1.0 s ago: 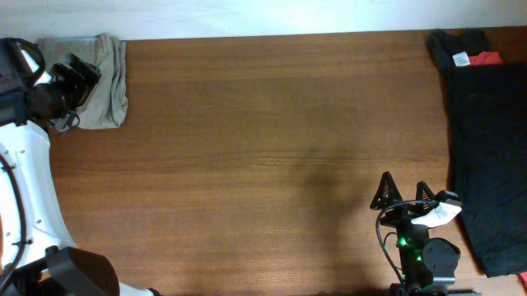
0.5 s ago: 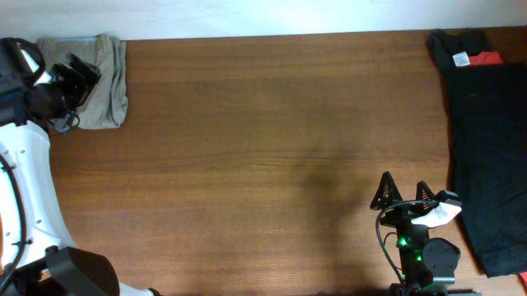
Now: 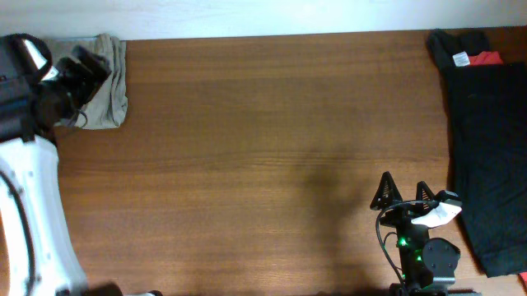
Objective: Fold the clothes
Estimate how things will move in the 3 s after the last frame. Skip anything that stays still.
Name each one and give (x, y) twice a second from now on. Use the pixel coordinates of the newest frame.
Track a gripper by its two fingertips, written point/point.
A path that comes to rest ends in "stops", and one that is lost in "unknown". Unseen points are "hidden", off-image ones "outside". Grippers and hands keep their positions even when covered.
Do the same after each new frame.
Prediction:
robot's left gripper: (83, 95)/(109, 60) (132, 135)/(169, 113) (128, 189)/(163, 176) (129, 187)/(172, 181) (131, 189)/(175, 186) stops

